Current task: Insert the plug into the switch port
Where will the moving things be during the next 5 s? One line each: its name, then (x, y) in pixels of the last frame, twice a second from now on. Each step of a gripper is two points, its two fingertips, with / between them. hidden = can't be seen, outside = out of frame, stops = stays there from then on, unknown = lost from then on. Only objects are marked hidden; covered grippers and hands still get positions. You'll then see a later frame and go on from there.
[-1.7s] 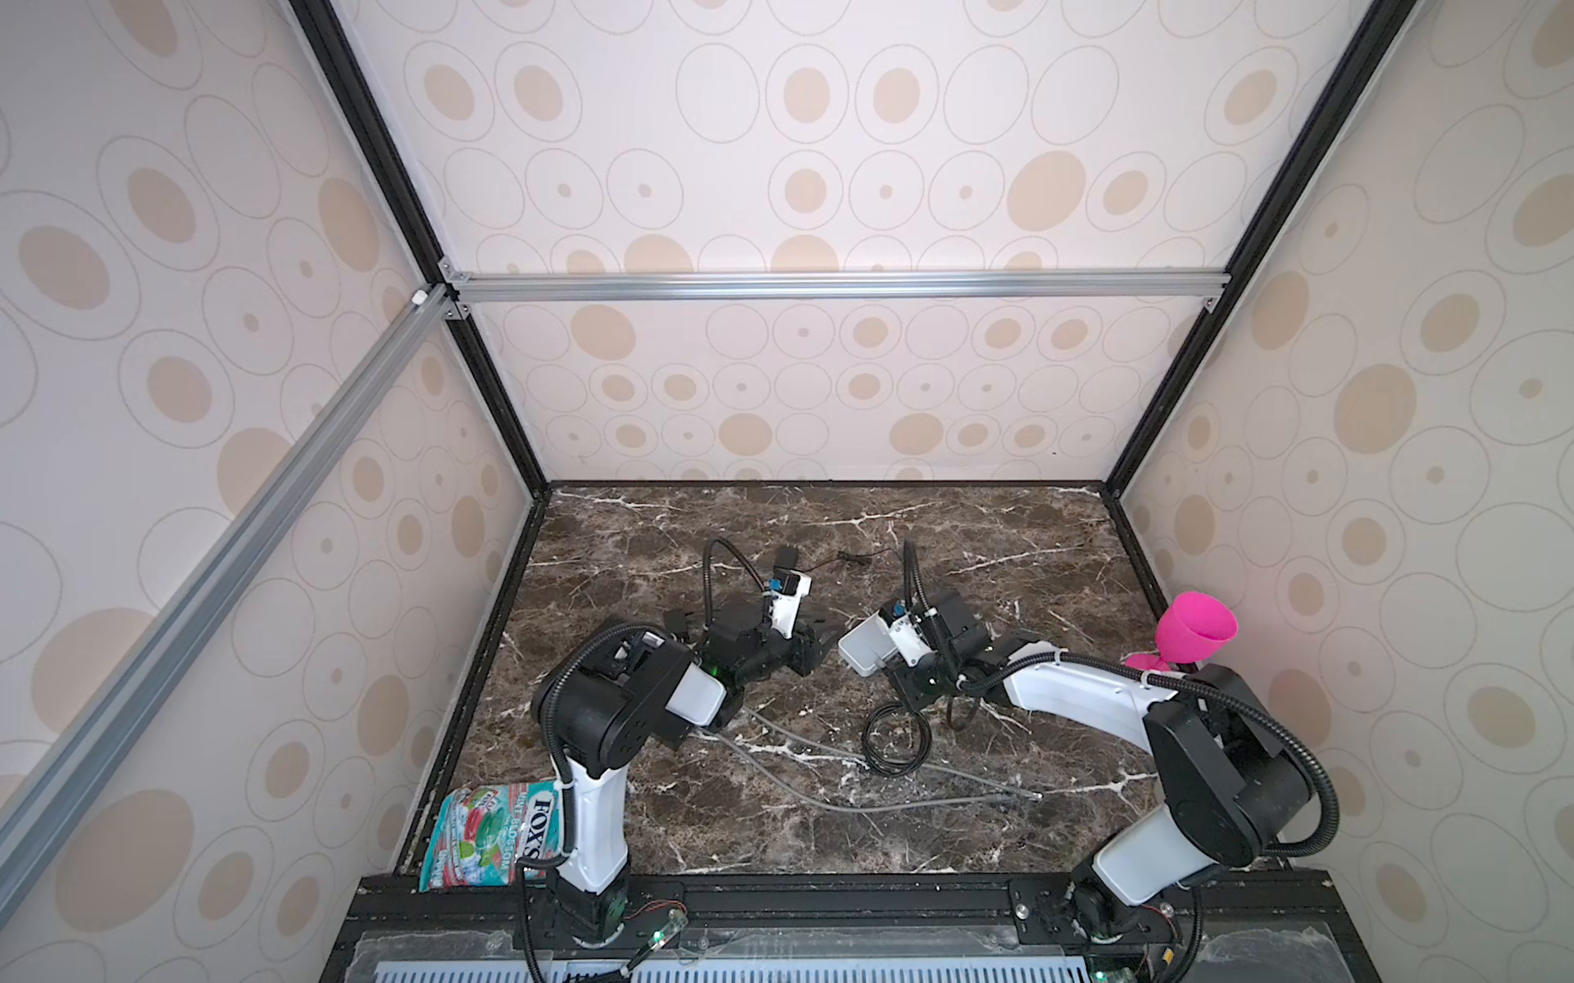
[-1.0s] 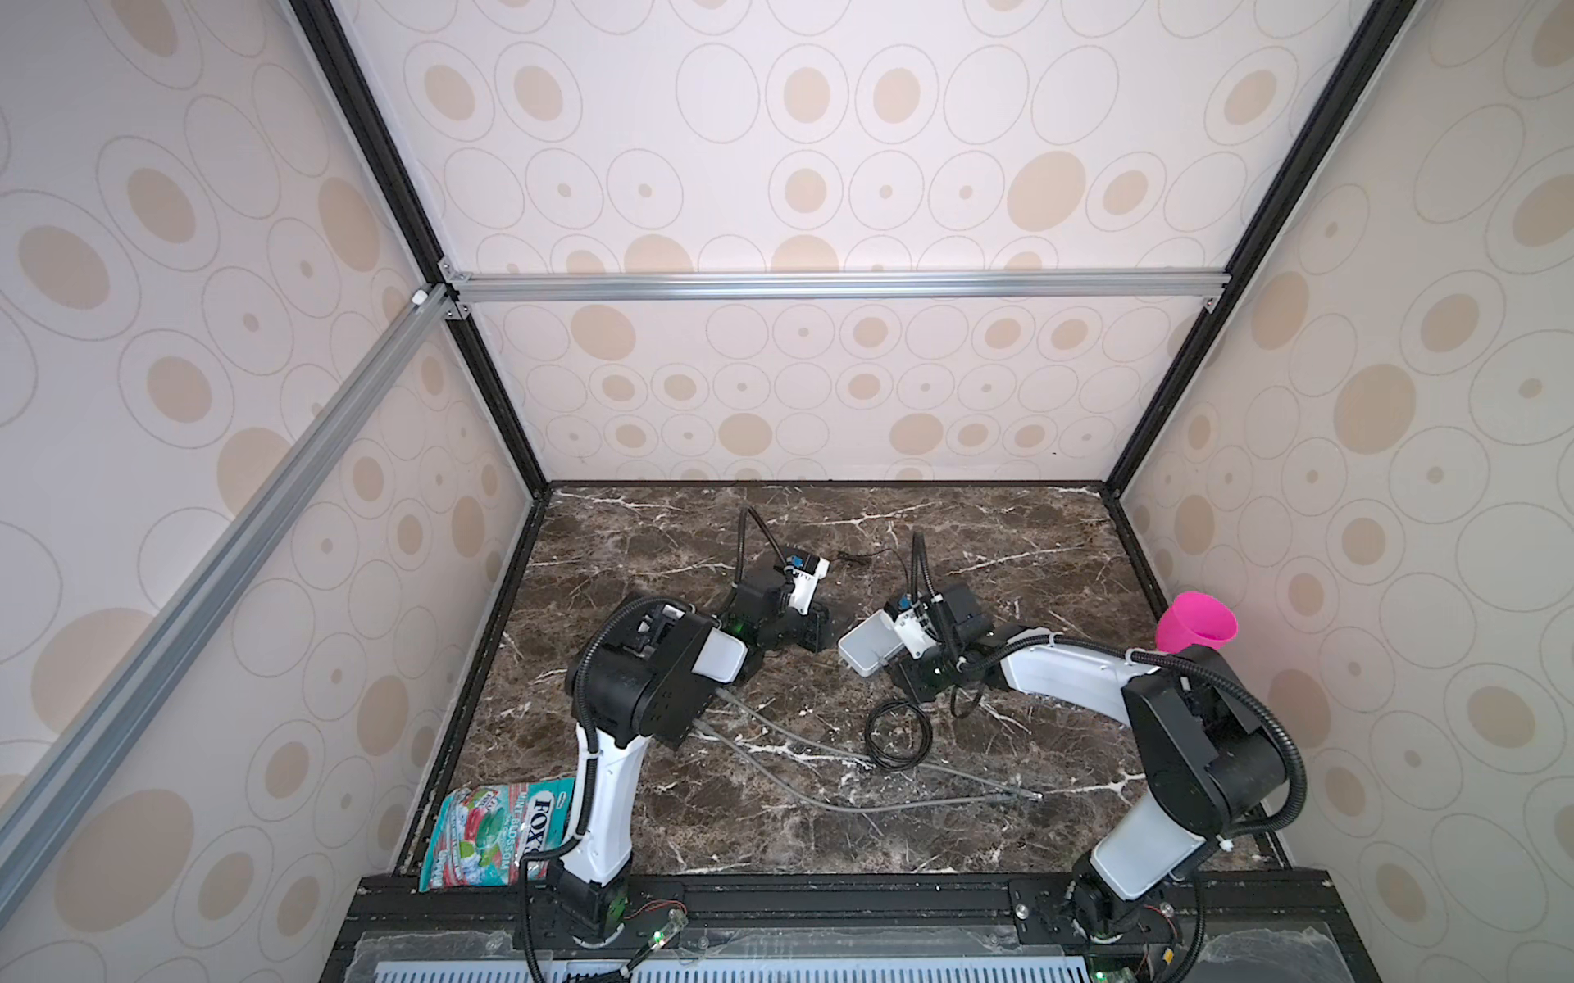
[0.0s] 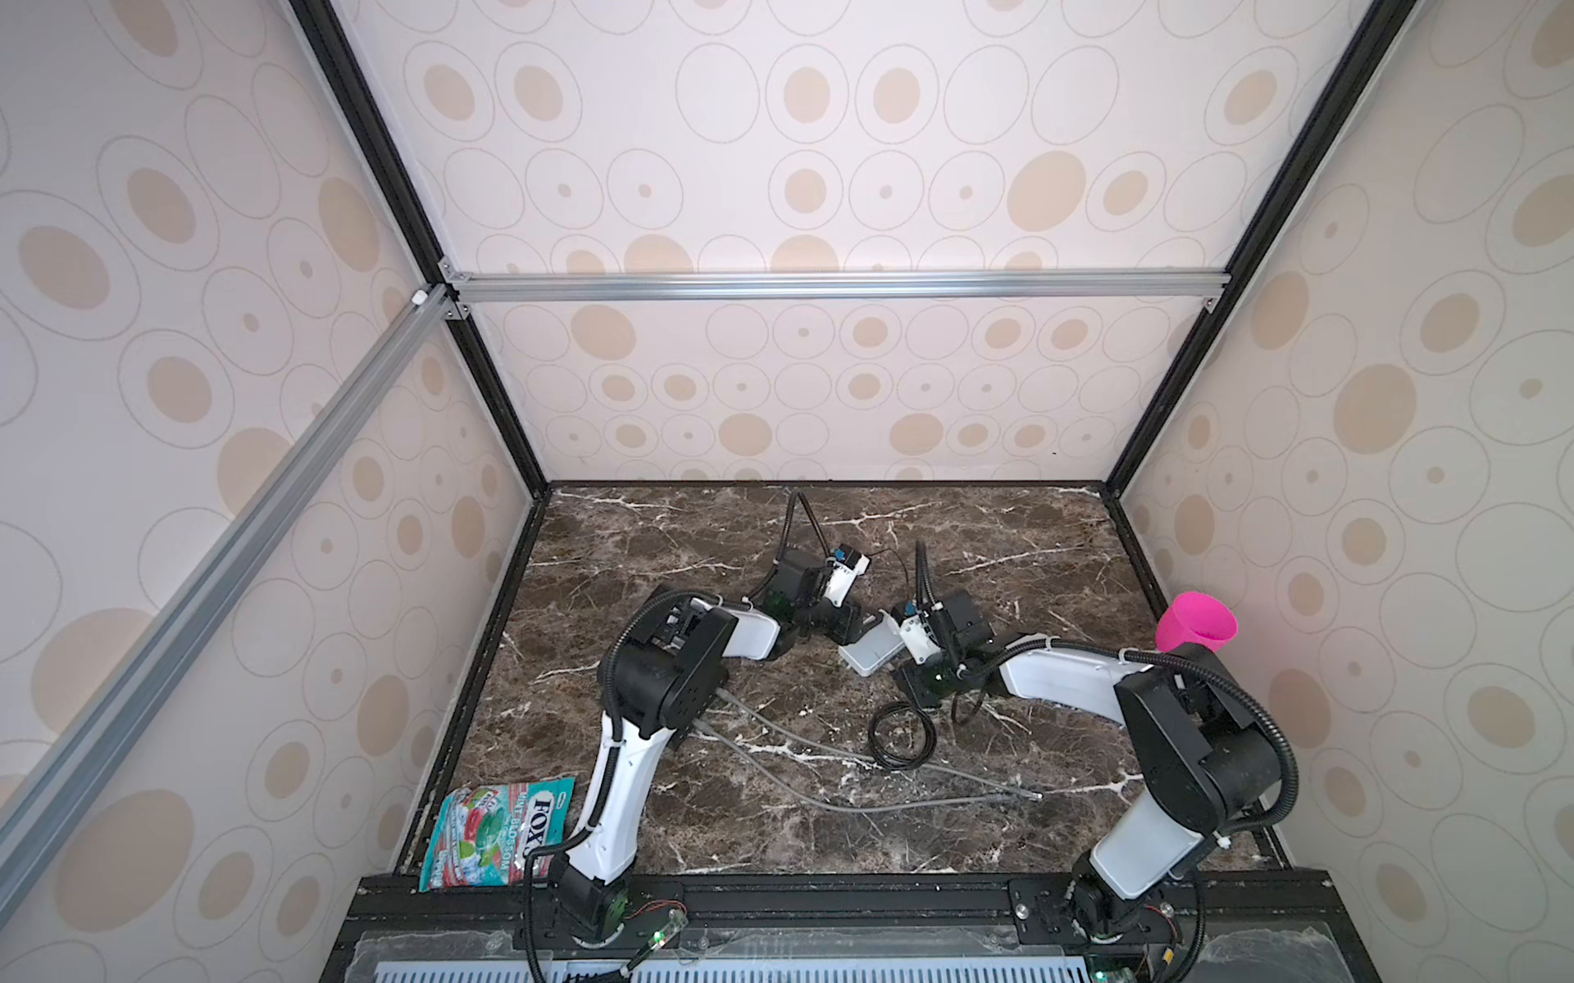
small white network switch: (873, 646) (872, 645) (871, 644) (871, 641) (871, 641) (869, 639) (866, 635) (862, 629) (857, 620) (854, 612) (853, 607)
coiled black cable with plug: (903, 732) (901, 727) (899, 723) (895, 720) (895, 720) (893, 716) (891, 709) (889, 701) (885, 690) (881, 679) (880, 671)
left gripper: (880, 617)/(858, 644) (880, 617)/(858, 644) (880, 617)/(858, 644) (883, 624)/(861, 649) (883, 624)/(861, 649) (879, 620)/(857, 647) (874, 615)/(854, 642) (870, 609)/(848, 636) (863, 600)/(843, 627) (856, 592)/(838, 619) (853, 587)/(836, 614)
right gripper: (895, 676)/(903, 666) (894, 672)/(901, 662) (893, 667)/(900, 657) (890, 666)/(898, 656) (890, 664)/(898, 654) (888, 659)/(896, 650) (884, 653)/(891, 643) (878, 644)/(885, 634) (872, 633)/(880, 623) (869, 626)/(876, 616) (868, 619)/(876, 609)

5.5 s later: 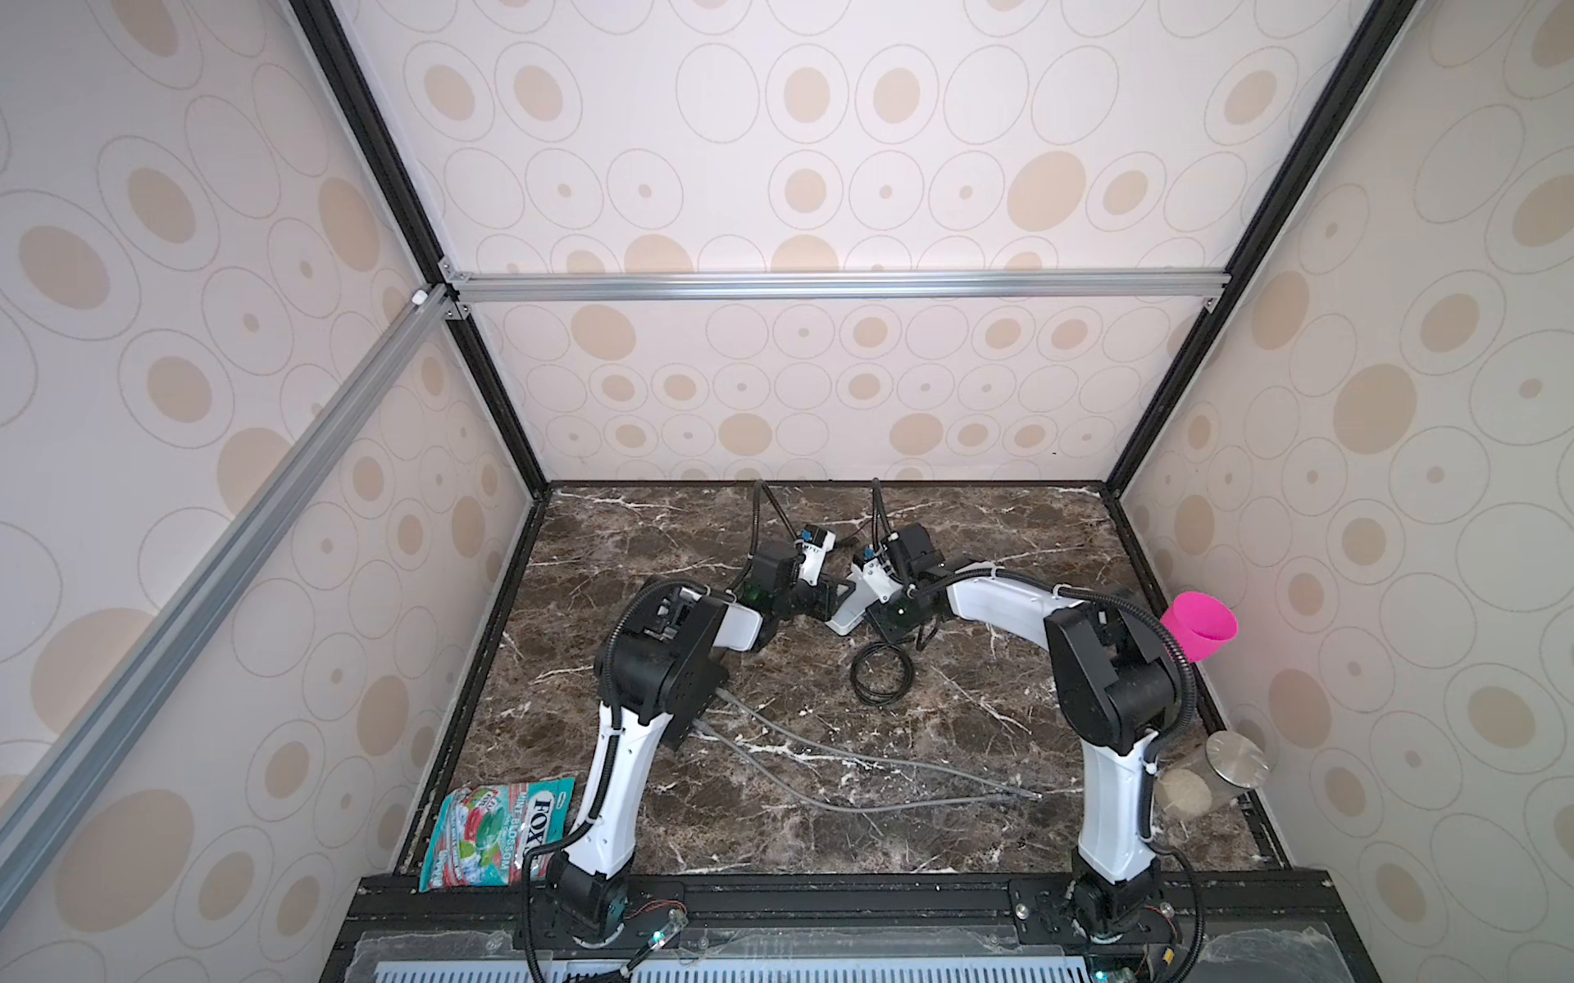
coiled black cable with plug: (880, 668) (883, 666) (883, 666) (885, 666) (907, 689) (910, 693) (911, 693) (915, 679) (927, 665) stops
left gripper: (853, 585)/(836, 612) (853, 583)/(836, 610) (855, 582)/(838, 609) (856, 582)/(839, 609) (864, 608)/(849, 637) (851, 623)/(835, 654) (837, 632)/(823, 662) (829, 629)/(815, 660) (826, 624)/(812, 656) (828, 630)/(813, 662) (828, 656)/(813, 687)
right gripper: (868, 617)/(876, 607) (870, 615)/(878, 605) (873, 617)/(880, 607) (875, 619)/(883, 609) (891, 628)/(900, 616) (922, 666)/(930, 654) (930, 688)/(938, 677) (918, 676)/(929, 666) (920, 660)/(933, 650) (934, 661)/(943, 648) (933, 695)/(938, 677)

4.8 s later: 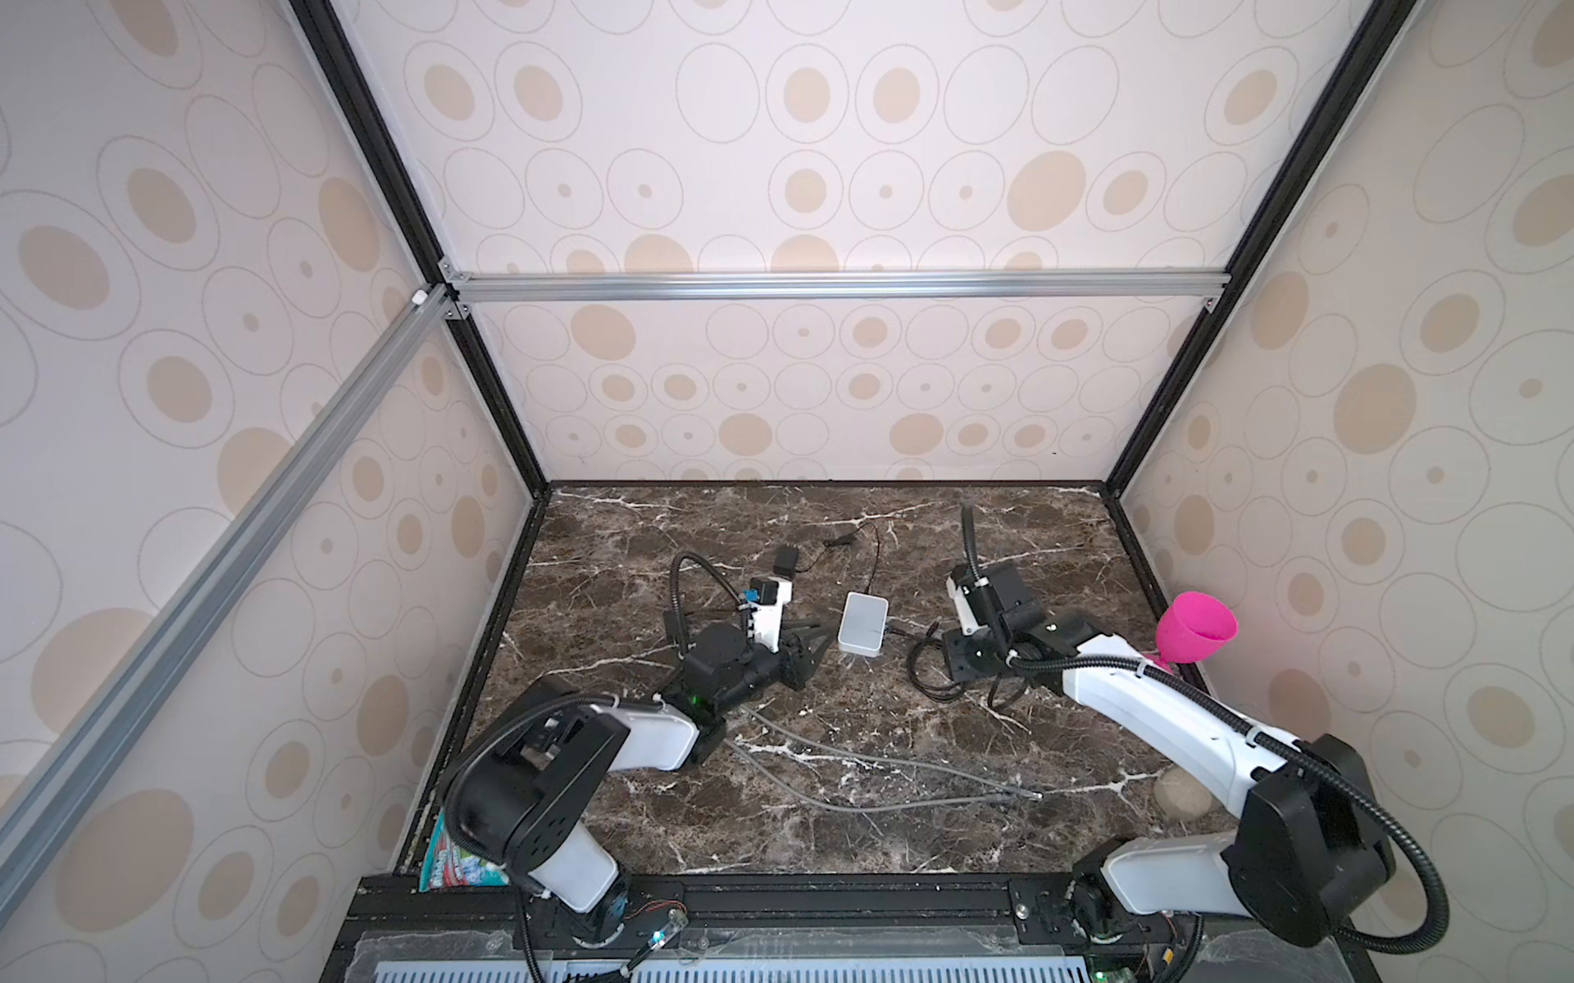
left gripper: (829, 636)/(814, 668) (828, 678)/(812, 708) (827, 719)/(810, 747) (826, 723)/(809, 750) (834, 703)/(817, 735) (818, 701)/(803, 733) (786, 695)/(773, 727) (762, 682)/(751, 714) (731, 660)/(727, 693) (700, 654)/(700, 680) (671, 651)/(673, 672)
right gripper: (940, 661)/(944, 644) (926, 734)/(931, 714) (913, 806)/(918, 785) (927, 799)/(935, 779) (942, 812)/(947, 790) (943, 788)/(949, 767) (947, 734)/(951, 714) (980, 719)/(978, 697) (981, 699)/(978, 677) (988, 672)/(987, 650) (994, 649)/(994, 627)

